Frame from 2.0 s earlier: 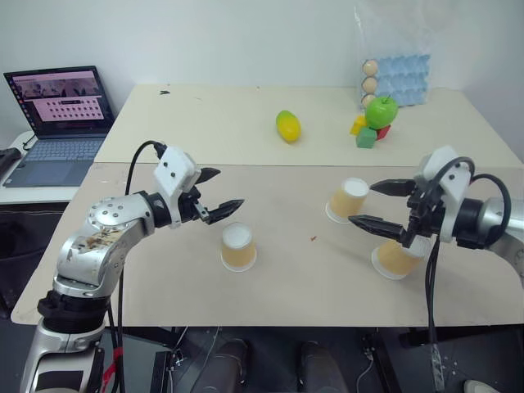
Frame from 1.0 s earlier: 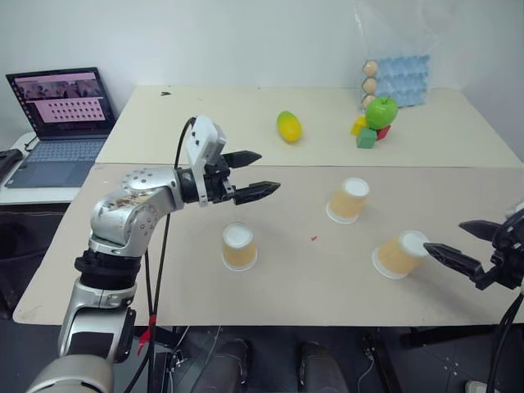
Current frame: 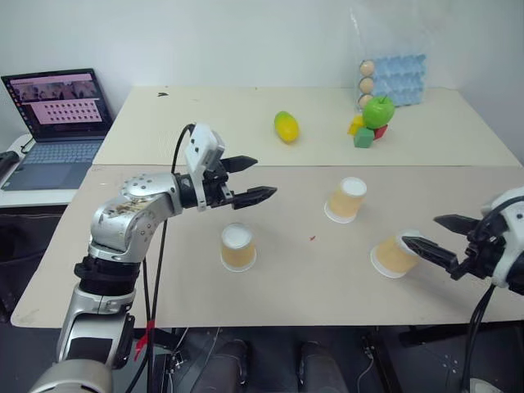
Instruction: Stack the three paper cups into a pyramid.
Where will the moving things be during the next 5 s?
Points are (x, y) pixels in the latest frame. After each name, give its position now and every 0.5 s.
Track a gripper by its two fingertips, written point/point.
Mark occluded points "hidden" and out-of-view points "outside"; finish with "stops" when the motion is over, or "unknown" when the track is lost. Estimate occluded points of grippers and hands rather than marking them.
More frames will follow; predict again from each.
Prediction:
tan paper cup: (400, 255) (400, 255) (400, 255) (399, 250) (323, 224) (310, 230) stops
tan paper cup: (346, 200) (346, 200) (346, 200) (346, 200) (346, 200) (346, 200) (346, 200) (346, 200) (344, 199) (335, 197) (332, 199)
right gripper: (401, 237)/(433, 219) (394, 245)/(425, 229) (394, 251)/(423, 236) (393, 248)/(419, 236) (320, 227)/(341, 209) (305, 232)/(327, 212) (348, 228)/(369, 206) (360, 218)/(384, 200) (342, 203)/(365, 186) (328, 195)/(351, 176) (321, 196)/(344, 179)

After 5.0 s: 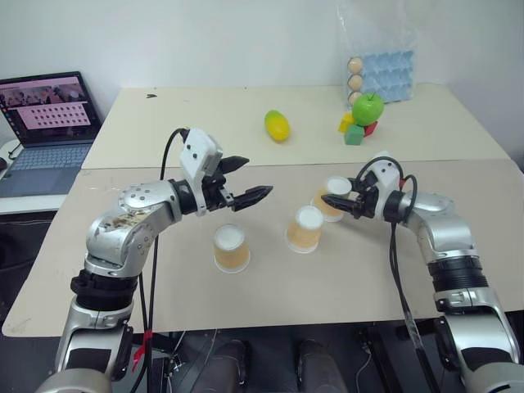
tan paper cup: (332, 199) (348, 220) (353, 230) (345, 228) (343, 228) (343, 233) (346, 237) stops
left gripper: (273, 188)/(249, 160) (273, 190)/(249, 162) (273, 190)/(250, 164) (273, 189)/(250, 162) (271, 189)/(248, 162) (272, 190)/(249, 162) (274, 190)/(251, 163) (255, 179)/(232, 151) (233, 201)/(216, 168) (236, 220)/(222, 184) (239, 234)/(228, 197)
right gripper: (321, 196)/(344, 179) (338, 219)/(360, 198) (344, 228)/(365, 208) (336, 226)/(358, 206) (330, 227)/(354, 205) (344, 231)/(366, 208) (372, 233)/(392, 212) (378, 210)/(391, 179) (351, 252)/(354, 216) (348, 249)/(352, 217) (348, 246)/(353, 215)

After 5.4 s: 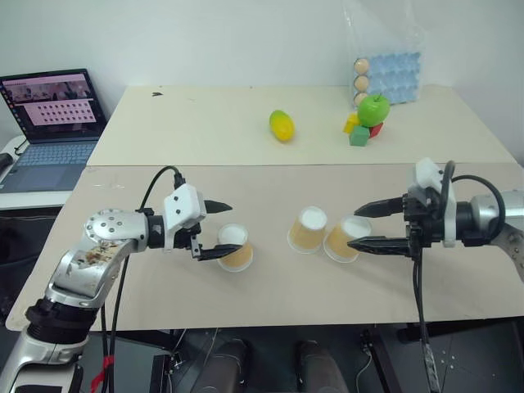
tan paper cup: (236, 247) (242, 224) (249, 196) (273, 159) (305, 185) (327, 200) (343, 203) stops
left gripper: (242, 246)/(232, 208) (250, 224)/(237, 190) (257, 197)/(242, 165) (282, 159)/(263, 125) (314, 185)/(303, 153) (338, 201)/(330, 168) (355, 206)/(349, 172) (357, 208)/(352, 173) (355, 211)/(354, 174) (349, 182)/(346, 141) (278, 128)/(259, 101)
right gripper: (347, 244)/(354, 213) (349, 242)/(357, 212) (351, 242)/(361, 212) (360, 252)/(371, 223) (387, 257)/(403, 230) (390, 259)/(409, 233) (391, 251)/(409, 223) (390, 251)/(408, 224) (389, 252)/(407, 226) (388, 249)/(407, 223) (392, 237)/(410, 212)

